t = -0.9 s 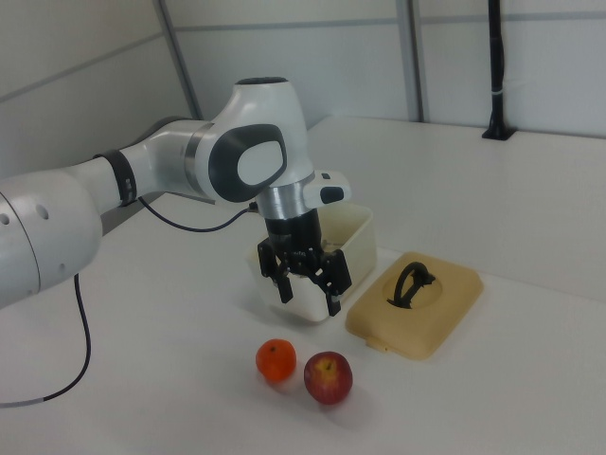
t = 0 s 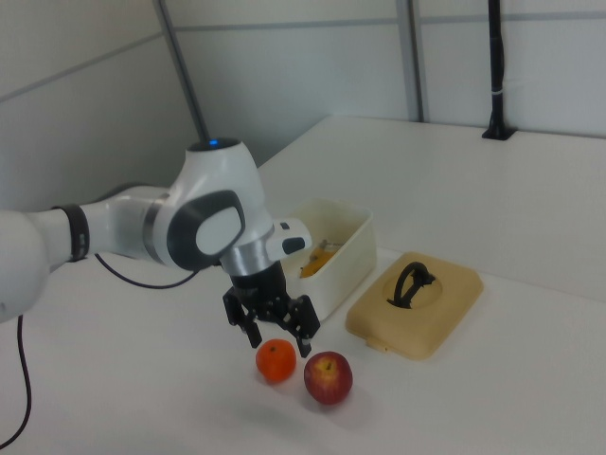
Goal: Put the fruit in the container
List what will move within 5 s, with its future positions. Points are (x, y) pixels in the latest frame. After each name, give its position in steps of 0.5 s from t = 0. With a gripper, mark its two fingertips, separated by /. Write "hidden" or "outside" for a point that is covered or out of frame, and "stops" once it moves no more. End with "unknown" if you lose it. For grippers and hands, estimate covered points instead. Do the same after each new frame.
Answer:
red apple: (328, 377) (333, 361) (338, 344) (343, 327) (328, 308) (313, 289) (307, 280) stops
orange: (276, 360) (276, 360) (276, 360) (276, 360) (276, 360) (276, 360) (276, 360) (276, 360) (278, 356) (281, 350) (288, 311)
gripper: (306, 353)/(261, 345) (338, 373)/(294, 367) (348, 385)/(309, 381) (360, 334)/(321, 328) (332, 255)/(296, 246) (316, 253)/(283, 244) (298, 273)/(260, 267) (281, 338)/(238, 334) (291, 363)/(249, 359) (298, 367)/(262, 366) (305, 325)/(272, 325)

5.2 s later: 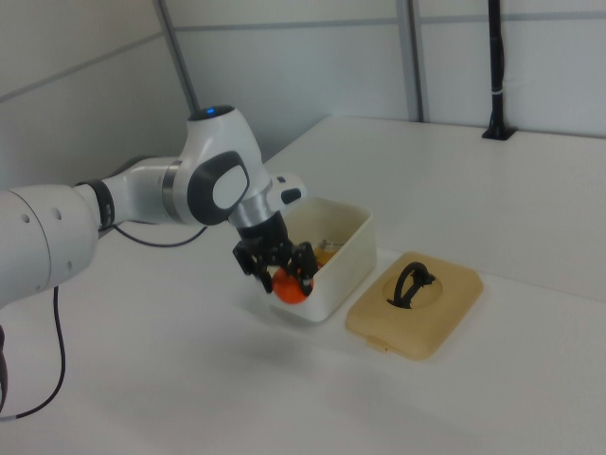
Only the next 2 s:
orange: (293, 283) (299, 249) (306, 263) hidden hidden
gripper: (308, 294)/(275, 292) (315, 260)/(284, 255) (313, 253)/(275, 248) (318, 295)/(273, 290) (346, 318)/(298, 309)

